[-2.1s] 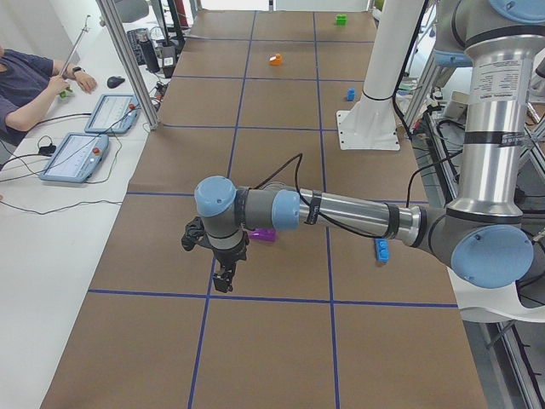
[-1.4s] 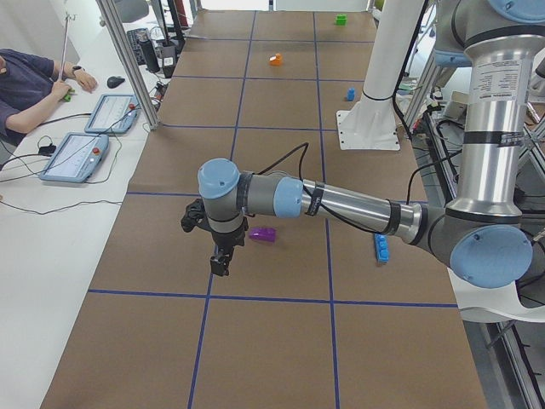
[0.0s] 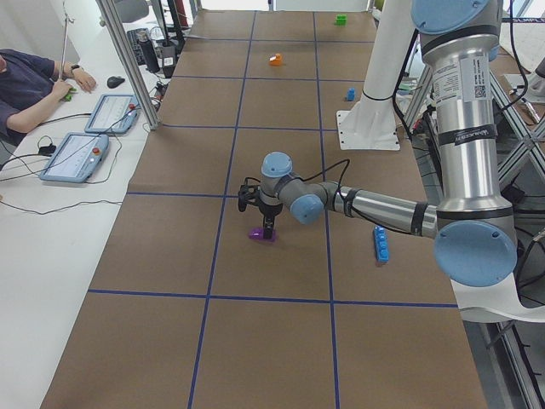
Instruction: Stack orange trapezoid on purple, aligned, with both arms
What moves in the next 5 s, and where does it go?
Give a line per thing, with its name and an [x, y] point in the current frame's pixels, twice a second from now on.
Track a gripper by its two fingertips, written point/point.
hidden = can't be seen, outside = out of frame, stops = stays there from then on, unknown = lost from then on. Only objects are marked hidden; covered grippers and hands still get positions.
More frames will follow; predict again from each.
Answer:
purple trapezoid block: [262, 234] [262, 234] [263, 232] [264, 227] [256, 186] [246, 140] [246, 130] [249, 127] stops
robot's left gripper: [266, 237]/[268, 216] [269, 241]/[271, 222] [268, 242]/[270, 228] [271, 233]/[271, 226] [262, 200]/[263, 192] [250, 143]/[252, 137] [249, 122]/[251, 118] [252, 129]/[255, 125] [256, 127]/[258, 123] [255, 127]/[260, 120] [240, 119]/[247, 106]

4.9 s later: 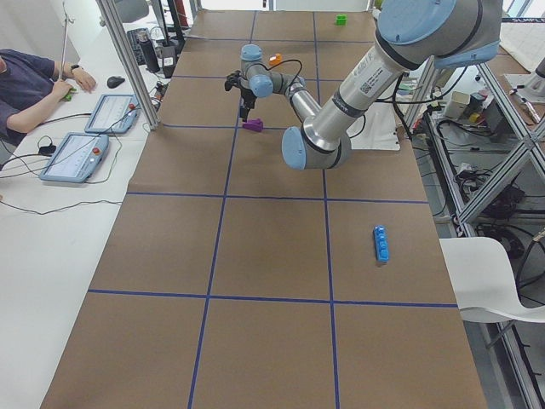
orange trapezoid block: [275, 60] hidden hidden hidden hidden hidden [269, 54] [265, 66] [260, 84] [258, 101] [256, 105]
robot's left gripper: [245, 122]/[252, 110] [233, 110]/[239, 97] [232, 113]/[240, 100] [233, 119]/[242, 107] [233, 120]/[242, 107] [234, 124]/[243, 111] [234, 131]/[243, 119] [223, 152]/[234, 139] [210, 180]/[224, 166] [206, 197]/[222, 182] [207, 198]/[223, 183]
robot's right gripper: [266, 10]/[267, 4] [266, 28]/[268, 23] [271, 48]/[274, 42] [277, 61]/[279, 54] [277, 67]/[280, 60] [278, 66]/[279, 62] [275, 59]/[276, 56] [264, 63]/[265, 60] [263, 89]/[265, 86] [259, 113]/[262, 109] [256, 117]/[259, 113]

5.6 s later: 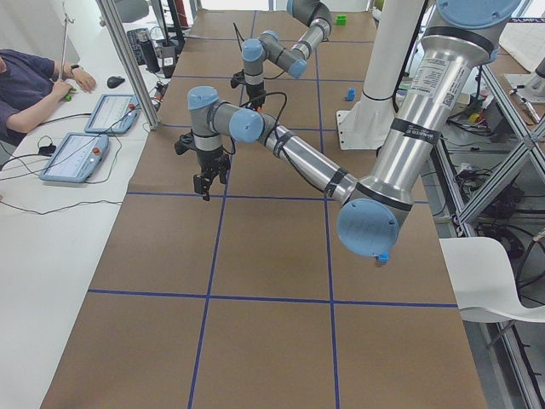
robot's left gripper: [207, 200]/[223, 184] [207, 200]/[223, 185] [207, 200]/[223, 185] [207, 200]/[223, 185] [207, 200]/[223, 185] [207, 200]/[223, 185] [208, 201]/[223, 184] [206, 239]/[223, 217] [209, 277]/[225, 250] [218, 296]/[233, 268] [229, 309]/[241, 280]
robot's right gripper: [256, 119]/[259, 115] [256, 120]/[260, 116] [256, 123]/[259, 119] [256, 125]/[259, 121] [255, 126]/[259, 122] [249, 123]/[258, 113] [247, 89]/[255, 79] [248, 49]/[251, 40] [257, 19]/[256, 11] [268, 13]/[267, 5] [269, 9]/[270, 2]

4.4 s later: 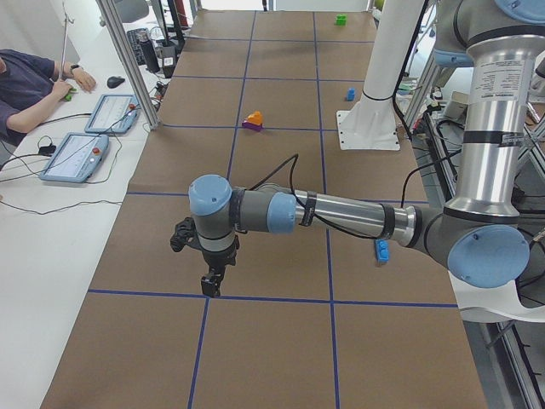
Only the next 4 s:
robot's left gripper: [217, 293]/[231, 265] [228, 309]/[241, 279] stops
robot's right gripper: [267, 13]/[266, 5] [269, 10]/[269, 3] [273, 7]/[273, 1] stops

